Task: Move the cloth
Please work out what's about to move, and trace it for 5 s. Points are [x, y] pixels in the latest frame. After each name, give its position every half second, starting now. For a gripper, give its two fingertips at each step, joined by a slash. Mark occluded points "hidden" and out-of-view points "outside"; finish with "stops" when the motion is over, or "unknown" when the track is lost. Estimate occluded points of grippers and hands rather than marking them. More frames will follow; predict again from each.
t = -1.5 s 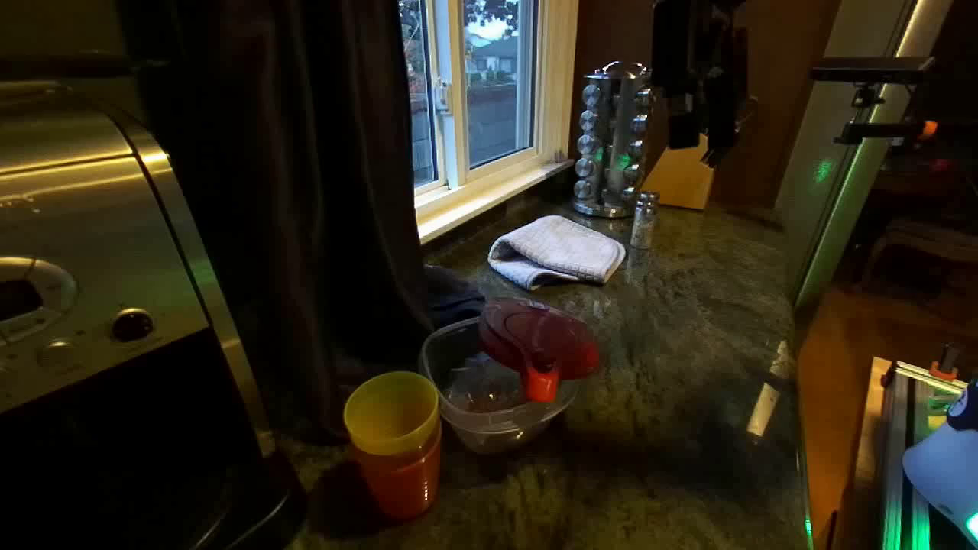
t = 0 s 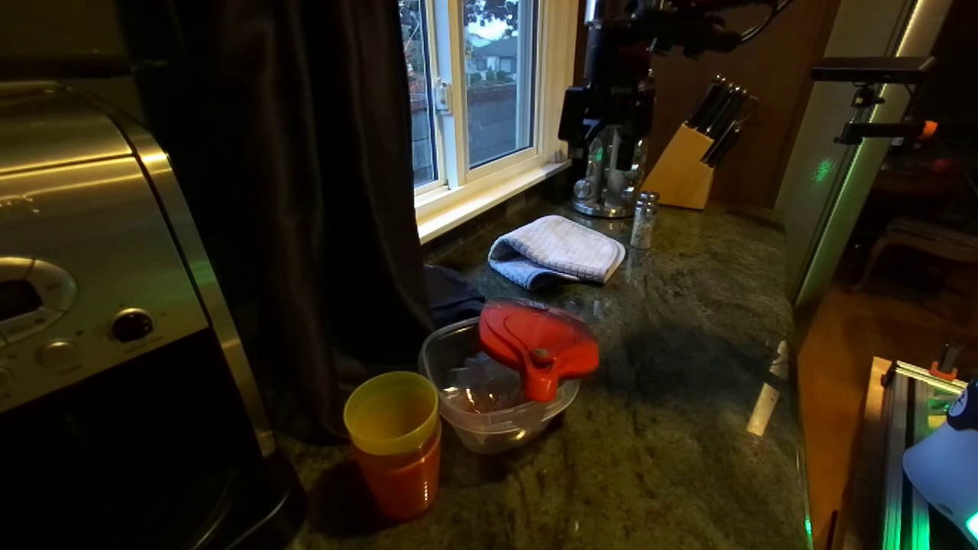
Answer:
light grey cloth: [556, 252] [556, 252] [556, 252] [556, 252] [556, 252] [556, 253] [559, 252] [571, 247] [584, 242] [624, 230] [636, 221]
gripper: [620, 167]/[579, 173] [586, 197]/[557, 213] [569, 206]/[541, 223] [554, 213]/[528, 230] [540, 229]/[516, 250] [530, 234]/[516, 249] [525, 236]/[514, 246] [528, 221]/[526, 222] [574, 187]/[573, 188] [649, 153]/[648, 154] [679, 133]/[678, 133]

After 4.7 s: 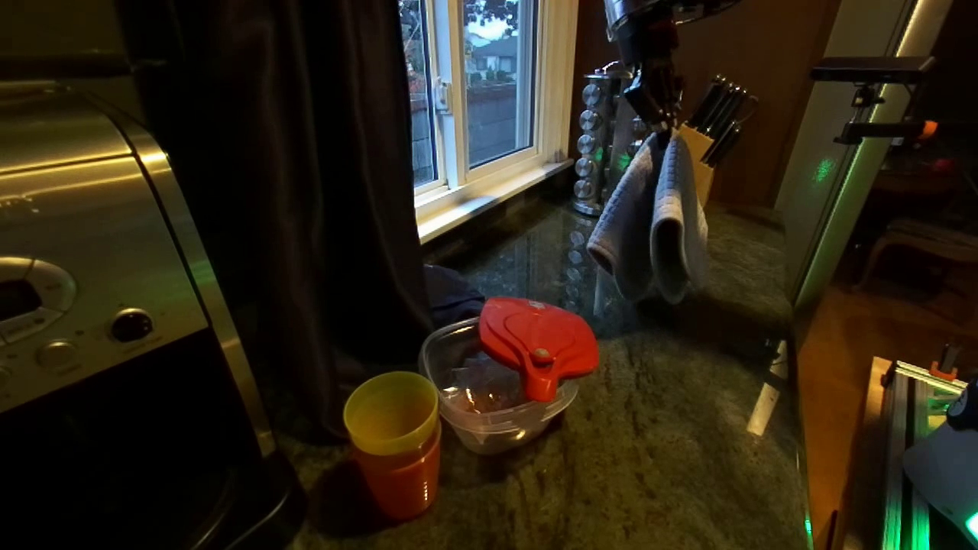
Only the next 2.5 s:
light grey cloth: [651, 223] [624, 219] [597, 216] [583, 236] [572, 260] [575, 265]
gripper: [670, 146]/[669, 146] [675, 116]/[673, 116] [617, 142]/[616, 143] [613, 204]/[612, 204] [619, 236]/[613, 242] [633, 201]/[621, 210]

